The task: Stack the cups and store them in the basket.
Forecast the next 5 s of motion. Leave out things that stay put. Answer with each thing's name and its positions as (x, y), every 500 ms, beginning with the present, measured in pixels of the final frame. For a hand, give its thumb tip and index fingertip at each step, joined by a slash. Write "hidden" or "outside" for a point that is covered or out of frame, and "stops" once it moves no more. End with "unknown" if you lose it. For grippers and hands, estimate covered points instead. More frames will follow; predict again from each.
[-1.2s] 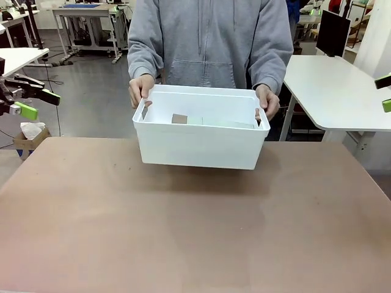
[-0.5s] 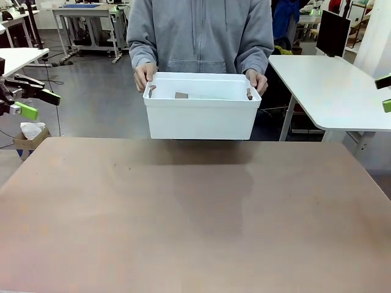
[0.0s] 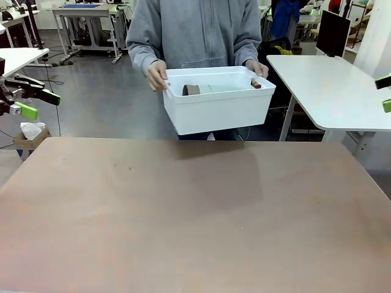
white plastic basket: (219, 100) (261, 83) (279, 73) (297, 64) (316, 58) (331, 69) (334, 73) stops
stack of cups: (216, 95) (258, 79) hidden hidden hidden (334, 68) stops
hand on the left: (166, 78)/(166, 87) (227, 74)/(224, 78) (260, 66)/(258, 69) (294, 57)/(293, 60) (326, 52)/(327, 56) (344, 64)/(345, 68) (348, 68)/(349, 73) (333, 75)/(332, 81) (277, 95)/(274, 101) (253, 109)/(251, 114) (251, 106)/(250, 112)
hand on the right: (253, 70)/(260, 76) (285, 54)/(291, 57) (287, 47)/(294, 49) (290, 40)/(296, 41) (298, 36)/(305, 37) (313, 45)/(320, 48) (317, 49)/(323, 51) (311, 49)/(316, 53) outside outside outside

